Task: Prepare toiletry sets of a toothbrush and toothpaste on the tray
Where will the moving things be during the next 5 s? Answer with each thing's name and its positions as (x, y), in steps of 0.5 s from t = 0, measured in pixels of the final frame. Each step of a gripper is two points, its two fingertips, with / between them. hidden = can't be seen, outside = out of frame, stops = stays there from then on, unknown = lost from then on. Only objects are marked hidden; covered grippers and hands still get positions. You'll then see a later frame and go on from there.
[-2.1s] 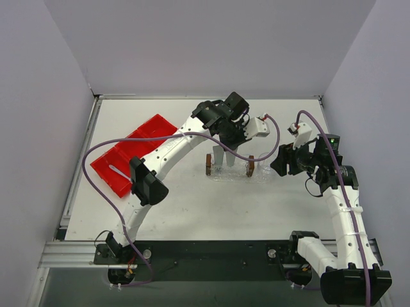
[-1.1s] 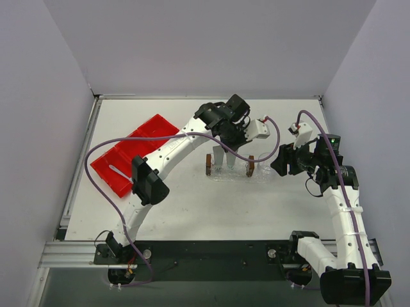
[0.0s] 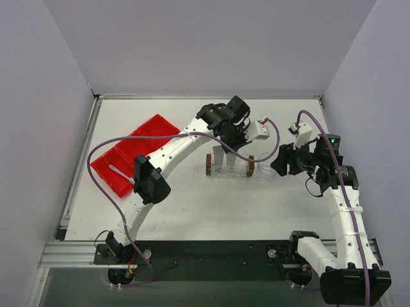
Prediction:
robot's left gripper: (234, 151)/(235, 152) (234, 151)/(235, 152) (233, 150)/(234, 153) (233, 149)/(234, 154) (234, 145)/(235, 151) (234, 142)/(236, 149) (235, 139)/(237, 145) (235, 130)/(239, 141) (221, 132)/(225, 142) (177, 125)/(187, 137) (156, 137)/(170, 150)
robot's right gripper: (272, 164)/(281, 161) (272, 164)/(282, 160) (272, 164)/(282, 160) (272, 164)/(282, 160) (272, 164)/(282, 160) (272, 164)/(282, 160) (272, 164)/(282, 160) (272, 164)/(281, 161) (272, 164)/(281, 161) (261, 157)/(269, 152) (241, 145)/(249, 139)

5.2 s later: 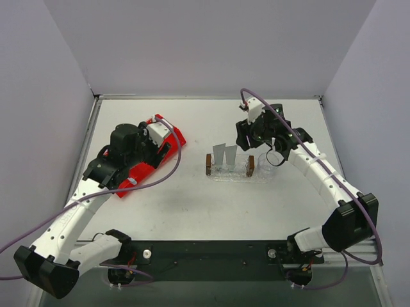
robot's left gripper: (152, 140)/(166, 152) (146, 139)/(161, 151) (136, 142)/(152, 152) (119, 150)/(135, 158) (113, 163)/(126, 173) (114, 167)/(122, 181) (116, 166)/(120, 180) (122, 168)/(123, 182) (123, 171)/(124, 183) (125, 174)/(125, 178) (123, 163)/(123, 166)

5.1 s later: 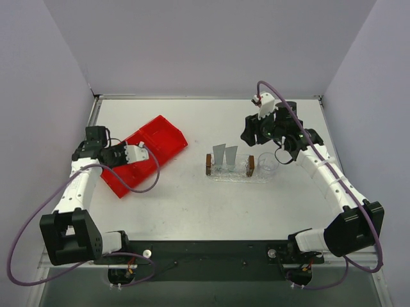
light blue toothbrush: hidden hidden hidden (196, 154) (199, 156) (200, 156) (199, 157) (199, 157) (201, 153) (204, 149) (225, 141)
robot's left gripper: (123, 157)/(124, 160) (145, 142)/(146, 144) (188, 149)/(188, 152) (205, 156)/(205, 158) (207, 156)/(207, 159) (207, 158)/(207, 161) (207, 158)/(207, 160) (206, 158)/(206, 160) (205, 156)/(205, 162) (201, 148)/(203, 162) (176, 133)/(183, 146)
robot's right gripper: (242, 136)/(250, 132) (237, 131)/(245, 124) (213, 156)/(216, 145) (200, 155)/(203, 143) (198, 149)/(202, 140) (195, 148)/(198, 142) (195, 148)/(196, 145) (194, 148)/(194, 148) (194, 147)/(194, 147) (201, 141)/(201, 141) (225, 133)/(225, 133)

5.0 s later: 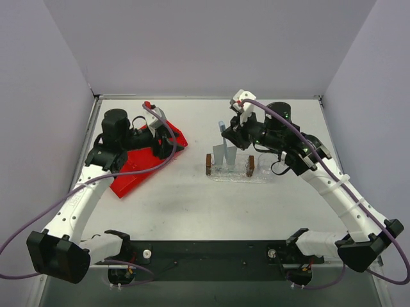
light blue toothbrush: (224, 141) (238, 146) (246, 141) (248, 141) (247, 144) (246, 147) (245, 149) (244, 150) stops
robot's left gripper: (179, 134)/(185, 147) (155, 127)/(166, 138) (144, 132)/(155, 140) (144, 137)/(155, 144) (144, 138)/(155, 145) (145, 139)/(156, 146) stops
robot's right gripper: (222, 133)/(222, 133) (237, 140)/(237, 140) (246, 136)/(246, 136) (249, 135)/(249, 135) (248, 138)/(248, 138) (247, 139)/(247, 139) (246, 142)/(246, 142) (245, 145)/(245, 145) stops

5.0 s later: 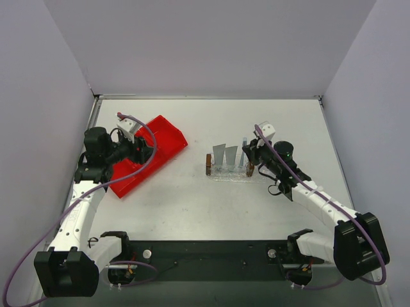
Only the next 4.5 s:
robot's left gripper: (146, 142)/(157, 149) (146, 142)/(157, 149) (146, 142)/(157, 149) (146, 143)/(157, 150) (146, 143)/(157, 150) (146, 143)/(157, 150) (144, 142)/(155, 149) (140, 140)/(155, 149) (122, 136)/(143, 141) (102, 128)/(128, 132)
robot's right gripper: (244, 147)/(244, 147) (243, 146)/(243, 146) (243, 147)/(243, 147) (243, 147)/(243, 147) (243, 147)/(243, 147) (242, 148)/(244, 147) (241, 153)/(245, 151) (249, 150)/(258, 145) (271, 131)/(298, 125) (289, 138)/(319, 134)

